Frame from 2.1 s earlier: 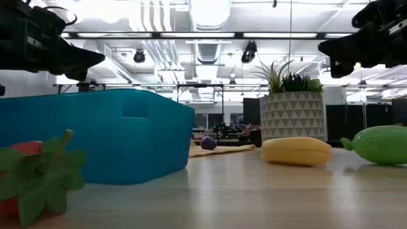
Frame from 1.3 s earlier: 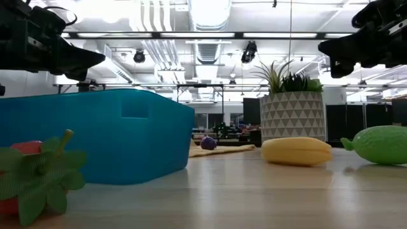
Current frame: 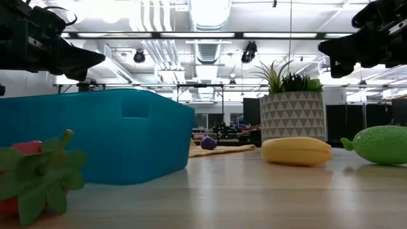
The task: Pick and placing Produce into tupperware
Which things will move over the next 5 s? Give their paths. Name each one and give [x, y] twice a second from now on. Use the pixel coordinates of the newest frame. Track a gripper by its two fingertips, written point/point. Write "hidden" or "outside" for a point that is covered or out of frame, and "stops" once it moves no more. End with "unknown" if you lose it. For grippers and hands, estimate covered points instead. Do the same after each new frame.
robot's left gripper: [102, 66]/[102, 66] [102, 66]/[102, 66] [102, 66]/[102, 66] [102, 66]/[102, 66] [103, 66]/[103, 66] [103, 63]/[103, 63] [104, 43]/[104, 43] [105, 37]/[102, 33] [115, 3]/outside [131, 2]/outside outside
robot's right gripper: [306, 50]/[306, 50] [306, 50]/[306, 50] [306, 50]/[306, 50] [306, 50]/[306, 50] [306, 50]/[306, 50] [306, 48]/[306, 48] [304, 41]/[304, 41] [306, 35]/[300, 42] outside outside/[283, 1] outside/[307, 11]

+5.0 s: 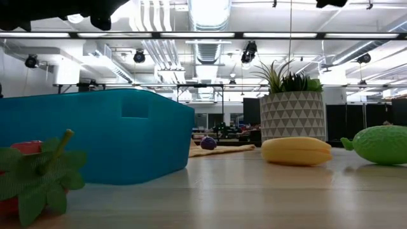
green toy gourd: [385, 145] [385, 145] [385, 145] [385, 145] [385, 145] [385, 145] [385, 145] [382, 145] [381, 146] [381, 145] [378, 141]
robot's left gripper: outside [131, 2]/outside [132, 5]/outside [136, 5]/outside [137, 7]/outside [139, 10]/[134, 3] stops
robot's right gripper: outside/[307, 11] outside [370, 33]/[365, 40] [380, 27]/[377, 40] [361, 67]/[364, 72] [366, 107]/[369, 110] [364, 130]/[368, 135] [360, 141]/[363, 143] [361, 156]/[361, 155] stops

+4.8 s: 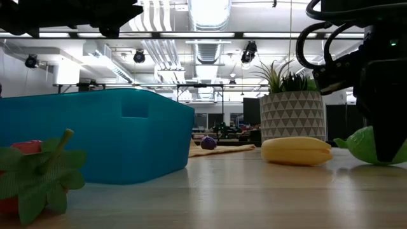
green toy gourd: [381, 145] [373, 134] [305, 81] [228, 36] [162, 50] [156, 71] [153, 83] hidden hidden hidden hidden
robot's right gripper: [361, 155]/[360, 154] [353, 143]/[352, 145] [279, 86]/[283, 94] [204, 45]/[211, 57] [144, 61]/[156, 70] [139, 85]/[151, 93] [139, 93]/[151, 100] [138, 94]/[152, 101] [139, 94]/[152, 101] [128, 67]/[141, 76] [178, 59]/[183, 62]

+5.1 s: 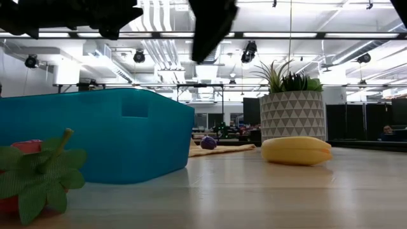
robot's right gripper: [194, 63]/[198, 66] [239, 70]/[237, 70] outside/[250, 13] [271, 45]/[274, 67] [263, 59]/[266, 74] [304, 70]/[305, 84] [403, 51]/[399, 74] outside outside outside outside

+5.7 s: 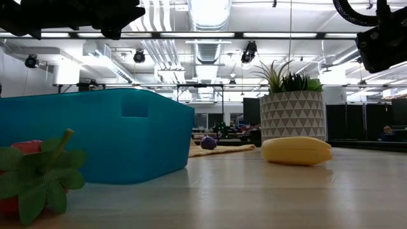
small pinkish-red toy produce: hidden hidden hidden [269, 53] [204, 39] [174, 63] [167, 81] [165, 88] [166, 89] hidden hidden
robot's right gripper: outside outside [369, 129]/[369, 129] [251, 55]/[253, 57] [189, 46]/[191, 49] [167, 65]/[169, 68] [159, 87]/[161, 90] [160, 92]/[162, 94] [160, 92]/[163, 95] [159, 91]/[163, 96] [180, 87]/[182, 91]

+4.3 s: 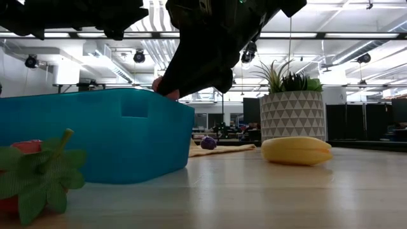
robot's right gripper: [160, 91]/[163, 96] [161, 89]/[164, 94] [203, 77]/[203, 79] [242, 109]/[245, 113] [254, 122]/[263, 125] [264, 141]/[275, 142] [265, 156]/[276, 156] [265, 156]/[276, 157] [267, 158]/[278, 158] [272, 159]/[279, 159] [273, 159]/[278, 159]

